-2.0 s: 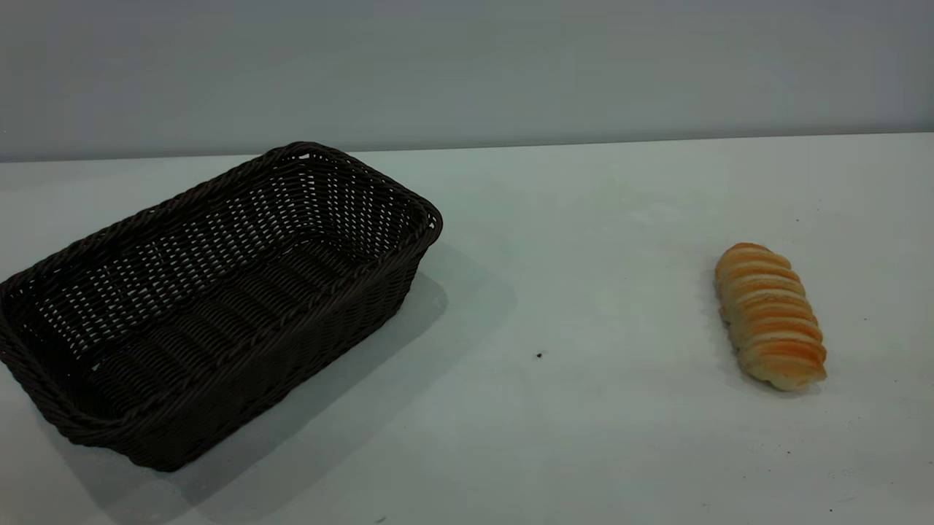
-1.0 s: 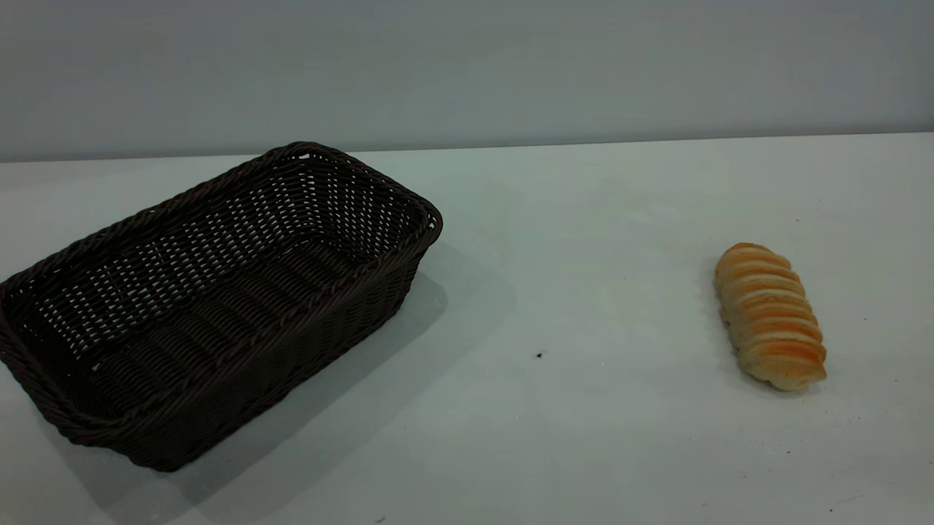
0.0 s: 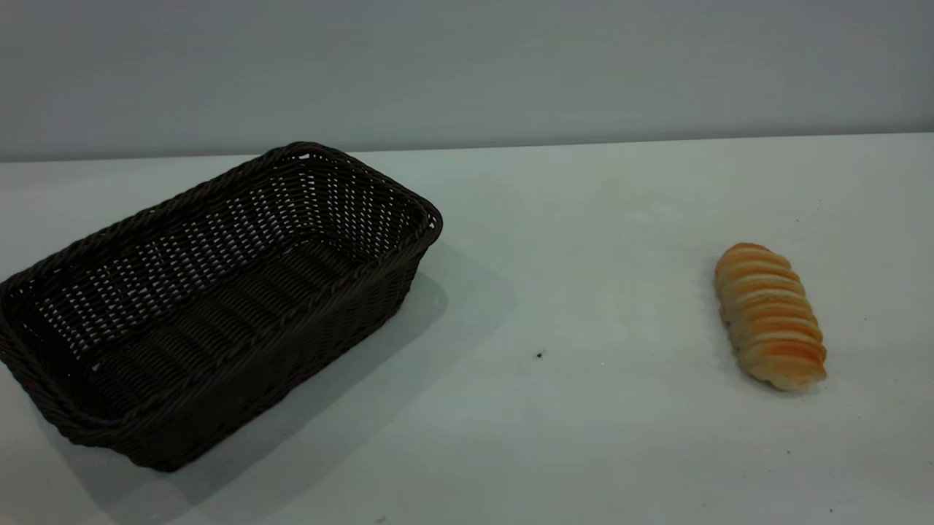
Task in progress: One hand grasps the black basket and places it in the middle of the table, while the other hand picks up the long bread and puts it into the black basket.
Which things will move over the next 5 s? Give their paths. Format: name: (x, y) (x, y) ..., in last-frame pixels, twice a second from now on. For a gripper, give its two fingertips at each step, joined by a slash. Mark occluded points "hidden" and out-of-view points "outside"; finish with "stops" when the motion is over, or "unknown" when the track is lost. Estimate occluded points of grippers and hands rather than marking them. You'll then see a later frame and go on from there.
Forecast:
black wicker basket: (216, 302) (216, 302) (216, 302) (216, 302) (218, 301) (245, 292) (275, 284) (336, 296) (398, 309) (439, 322) (439, 322)
robot's left gripper: outside outside outside outside/(83, 287) outside/(72, 332) (14, 397)/(104, 371) (97, 382)/(127, 370) (172, 319)/(191, 313) (255, 321)/(272, 316) (245, 325)/(292, 313) (210, 338)/(281, 328)
robot's right gripper: outside outside outside outside outside outside outside outside outside outside (924, 218)/outside

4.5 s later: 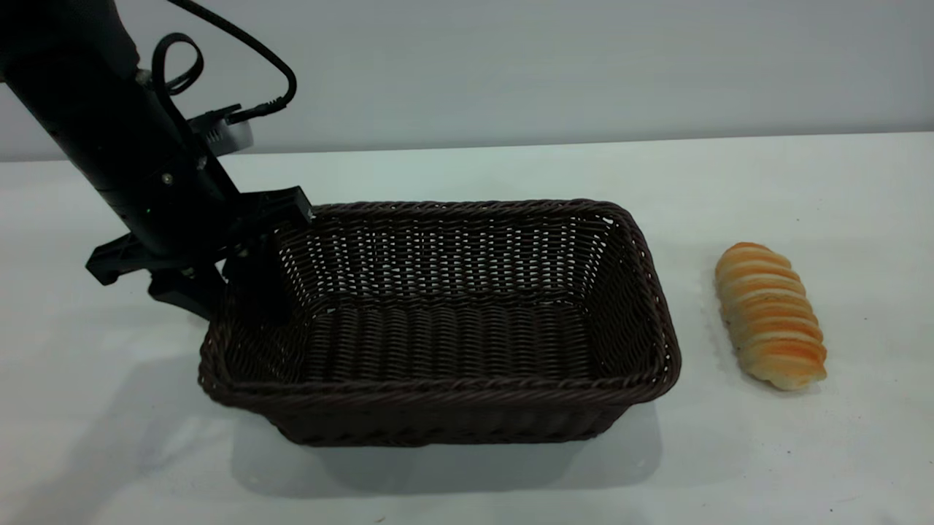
long ridged bread: (771, 316) (771, 316) (771, 316) (771, 316) (778, 320) (824, 214) (646, 184) (545, 261) (543, 314) (546, 324) (546, 324)
robot's left gripper: (247, 325)/(290, 314) (213, 338)/(284, 328) (164, 208)/(231, 206) (113, 70)/(188, 57) outside outside outside (69, 10)/outside outside outside outside
robot's right gripper: outside (929, 216)/outside (814, 231)/(878, 231) (754, 303)/(812, 300) (760, 319)/(792, 318) (845, 224)/(848, 224) (665, 142)/(669, 141) (530, 257)/(538, 253) (510, 233)/(555, 210) (667, 33)/(702, 26) outside

